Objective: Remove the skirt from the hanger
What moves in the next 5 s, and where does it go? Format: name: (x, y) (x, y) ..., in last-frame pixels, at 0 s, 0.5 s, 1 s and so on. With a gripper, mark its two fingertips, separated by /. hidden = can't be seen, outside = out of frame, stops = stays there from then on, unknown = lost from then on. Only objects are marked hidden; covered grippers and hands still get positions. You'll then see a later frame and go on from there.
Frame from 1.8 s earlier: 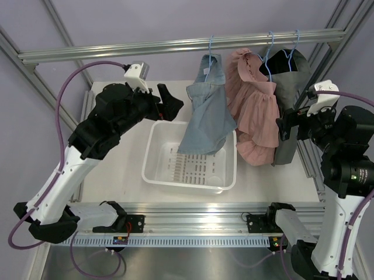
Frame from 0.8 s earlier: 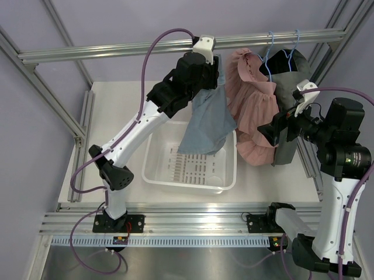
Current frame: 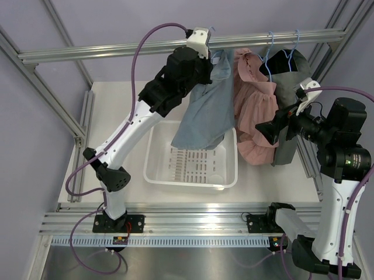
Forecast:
blue denim skirt: (206, 105) (192, 112) (184, 121) (181, 127) (182, 127) (191, 120) (193, 124) (189, 141) (189, 153) (194, 156) (194, 157)
light blue wire hanger: (212, 65) (202, 74) (199, 87) (196, 96) (191, 101) (191, 102) (196, 102) (190, 92) (177, 88) (146, 114) (136, 119)
robot's left gripper: (211, 65)/(211, 65) (201, 72)/(201, 72) (198, 91)/(199, 91) (199, 95)/(199, 95) (187, 106)/(188, 106) (178, 115)/(178, 115) (196, 117)/(196, 118) (177, 109)/(177, 109) (181, 88)/(181, 88) (142, 123)/(142, 123) (135, 140)/(136, 141)
robot's right gripper: (257, 125)/(276, 112) (246, 117)/(259, 106) (218, 80)/(233, 75) (216, 79)/(228, 76) (225, 68)/(225, 68) (237, 61)/(237, 61) (243, 51)/(243, 51) (232, 81)/(232, 81) (211, 110)/(211, 110) (199, 169)/(199, 169) (201, 157)/(202, 139)

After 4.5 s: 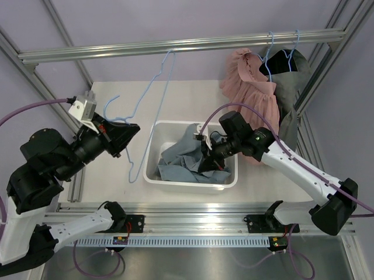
pink ruffled skirt: (252, 107) (252, 107) (252, 107) (252, 107) (252, 107) (252, 107) (252, 107) (254, 104) (259, 101) (259, 113) (265, 138)
light blue wire hanger: (143, 117) (135, 119) (130, 95) (127, 82) (126, 83) stops
light blue wire hanger: (264, 71) (264, 71) (264, 71) (264, 71) (264, 71) (264, 71) (264, 71) (264, 70) (267, 66) (267, 84) (268, 107)
robot's left gripper: (140, 126)/(140, 126) (135, 139)/(136, 139) (130, 91)/(130, 91) (128, 78)/(128, 78) (127, 76)/(127, 76) (111, 90)/(132, 82) (104, 119)/(126, 115) (126, 119)/(142, 121) (162, 116)/(178, 122) (191, 100)/(209, 103) (227, 97)/(242, 101)
robot's right gripper: (199, 170)/(199, 170) (202, 155)/(203, 137) (214, 152)/(214, 132) (222, 152)/(224, 131) (231, 140)/(237, 120) (254, 83)/(273, 74) (255, 70)/(274, 63) (264, 67)/(265, 67) (270, 62)/(270, 62) (270, 79)/(270, 79) (270, 105)/(270, 105)

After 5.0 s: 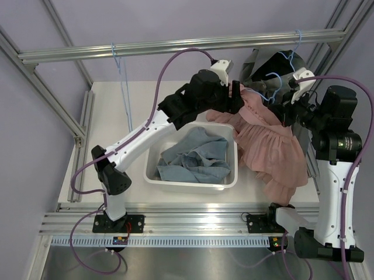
pink ruffled skirt: (266, 141) (265, 142) (265, 146) (262, 146) (257, 146) (254, 158) (258, 163) stops
light blue wire hanger: (268, 109) (267, 115) (266, 124) (263, 127) (266, 116) (260, 103) (258, 102) (254, 121) (255, 121) (259, 123) (263, 99)
robot's left gripper: (228, 99)/(243, 103) (234, 90)/(234, 90) (225, 88)/(225, 88) (220, 91)/(220, 91) (216, 95)/(216, 95) (237, 104)/(237, 104) (227, 107)/(241, 115) (212, 96)/(225, 113) (231, 92)/(242, 113) (223, 100)/(234, 119) (219, 72)/(236, 92)
robot's right gripper: (270, 105)/(270, 105) (269, 110)/(269, 110) (271, 121)/(271, 121) (272, 127)/(272, 127) (273, 124)/(273, 124) (270, 106)/(270, 106) (267, 104)/(267, 104) (262, 120)/(262, 120) (259, 121)/(259, 121) (259, 116)/(259, 116) (263, 95)/(263, 95)

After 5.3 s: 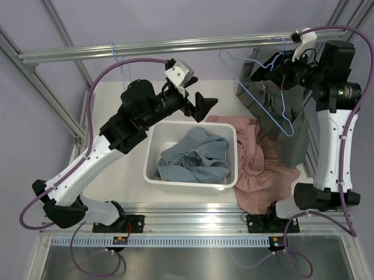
pink ruffled skirt: (258, 163) (258, 163) (258, 163) (258, 163) (258, 163) (258, 163) (259, 163) (260, 161) (258, 153) (240, 132) (199, 127)
light blue wire hanger: (265, 83) (259, 73) (249, 77) (247, 76) (248, 76) (246, 76) (245, 76) (245, 76) (245, 76) (248, 76) (242, 76)
robot's left gripper: (198, 79)/(217, 98) (173, 109)/(192, 124) (175, 116)/(194, 129) (177, 122)/(195, 134) (179, 126)/(197, 139) (182, 132)/(199, 145) (185, 134)/(202, 148) (213, 130)/(226, 154) (254, 106)/(266, 136) (250, 115)/(251, 116) (197, 90)/(197, 90)
robot's right gripper: (267, 74)/(267, 74) (252, 65)/(252, 65) (241, 76)/(254, 69) (265, 110)/(284, 93) (253, 155)/(268, 149) (249, 151)/(262, 149) (256, 147)/(256, 147) (274, 129)/(274, 129) (271, 87)/(271, 87) (260, 74)/(260, 74) (254, 86)/(266, 65)

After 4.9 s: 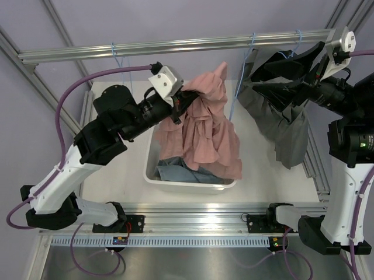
pink ruffled skirt: (200, 127) (186, 134) (187, 152) stops
grey pleated skirt: (276, 103) (276, 103) (276, 103) (276, 103) (276, 101) (276, 97) (279, 104) (294, 140) (295, 160) (295, 162) (293, 163)
light blue wire hanger: (241, 76) (247, 76) (248, 76) (249, 76) (252, 75) (245, 76) stops
light blue wire hanger: (288, 69) (288, 69) (288, 69) (288, 69) (287, 69) (286, 67) (290, 72) (292, 117) (283, 141) (278, 145) (277, 144)
robot's left gripper: (201, 90)/(201, 90) (183, 99)/(183, 99) (191, 143)/(192, 144) (186, 136)/(202, 148) (186, 126)/(203, 138) (187, 123)/(204, 134) (190, 119)/(209, 131) (217, 119)/(236, 135) (229, 142)/(246, 158) (237, 142)/(256, 153) (245, 134)/(245, 134)
robot's right gripper: (254, 85)/(265, 64) (260, 84)/(278, 66) (290, 60)/(312, 56) (287, 66)/(303, 59) (285, 65)/(290, 63) (288, 61)/(288, 61) (296, 66)/(296, 66) (297, 116)/(297, 116) (288, 135)/(288, 135) (280, 141)/(280, 141) (280, 140)/(280, 140)

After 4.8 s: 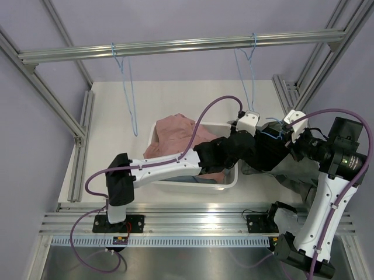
grey pleated skirt: (295, 163) (289, 162) (267, 146) (266, 155) (267, 167) stops
light blue wire hanger: (278, 145) (274, 141) (266, 130) (269, 116) (272, 101) (276, 99) (264, 108) (245, 94) (228, 74) (228, 76) (224, 78)
robot's left gripper: (244, 136)/(254, 140) (235, 115)/(235, 115) (218, 90)/(218, 90) (222, 106)/(228, 107) (224, 98)/(239, 106) (199, 112)/(215, 129) (178, 120)/(196, 135) (180, 120)/(198, 134) (183, 130)/(202, 142) (180, 131)/(200, 142) (178, 130)/(198, 143)
robot's right gripper: (279, 141)/(279, 141) (281, 136)/(281, 136) (278, 130)/(278, 130) (279, 122)/(279, 122) (281, 106)/(281, 106) (287, 97)/(287, 97) (270, 114)/(270, 114) (243, 86)/(243, 86) (226, 63)/(226, 63) (217, 65)/(225, 62) (240, 83)/(258, 65)

